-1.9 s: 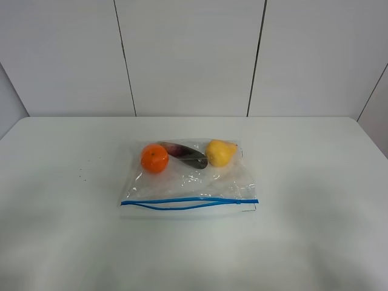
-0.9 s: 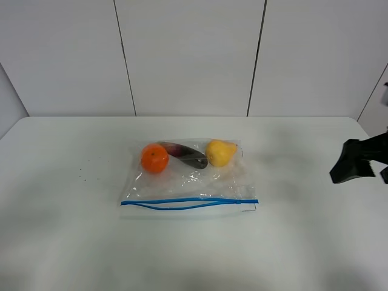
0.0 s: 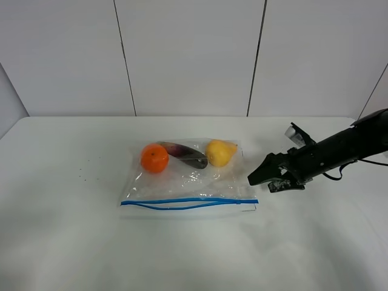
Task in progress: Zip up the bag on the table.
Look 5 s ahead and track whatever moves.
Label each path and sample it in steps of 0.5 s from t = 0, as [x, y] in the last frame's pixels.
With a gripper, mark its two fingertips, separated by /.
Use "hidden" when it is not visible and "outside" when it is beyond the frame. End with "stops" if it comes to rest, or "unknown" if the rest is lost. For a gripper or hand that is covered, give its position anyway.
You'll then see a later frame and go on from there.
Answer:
clear zip bag of produce with blue zipper: [189, 175] [189, 175] [188, 174] [187, 172] [183, 162] [181, 154] [178, 150] stops
right gripper: [249, 183]/[270, 190] [241, 188]/[254, 196] [243, 192]/[251, 196] [243, 192]/[247, 195] [238, 177]/[240, 181] [231, 158]/[232, 163] [226, 147]/[227, 152] stops

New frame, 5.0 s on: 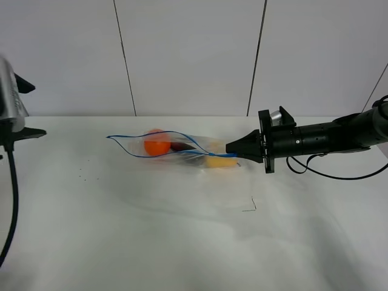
left gripper: [35, 88]/[46, 132] [127, 89]/[129, 134] [180, 113]/[173, 151] [199, 126]/[195, 160] [213, 137]/[211, 165] [216, 145]/[214, 160] [216, 149]/[215, 155] [216, 151]/[215, 154] [209, 145]/[208, 149] [170, 143]/[169, 146] [129, 142]/[129, 145]

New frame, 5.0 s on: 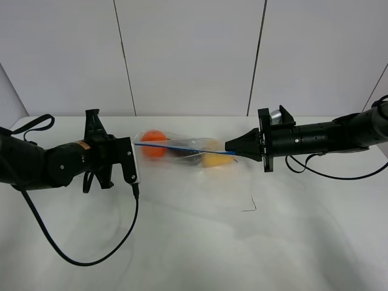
left gripper: [129, 142]/[129, 145] [120, 142]/[120, 145] [115, 142]/[115, 145] [102, 142]/[102, 145] [99, 142]/[99, 145] [92, 135]/[97, 147] [92, 133]/[100, 143] [94, 135]/[100, 145] [96, 139]/[89, 147] [91, 148]/[58, 150] [61, 170]/[33, 171]

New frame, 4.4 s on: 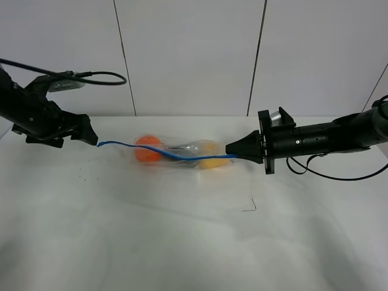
clear zip bag of produce with blue zipper: [174, 153] [174, 153] [174, 153] [174, 153] [174, 153] [174, 153] [175, 161] [173, 181] stops
left gripper: [97, 144]/[62, 146] [67, 166]/[38, 167] [38, 188]/[14, 188] [9, 231]/[0, 230] outside outside outside outside outside outside outside
right gripper: [226, 147]/[227, 152] [226, 148]/[227, 152] [226, 148]/[227, 153] [226, 148]/[227, 153] [226, 148]/[227, 153] [226, 149]/[227, 154] [225, 151]/[232, 166] [236, 160]/[256, 178] [283, 157]/[312, 160] [312, 175]/[346, 174] [347, 242]/[382, 242]

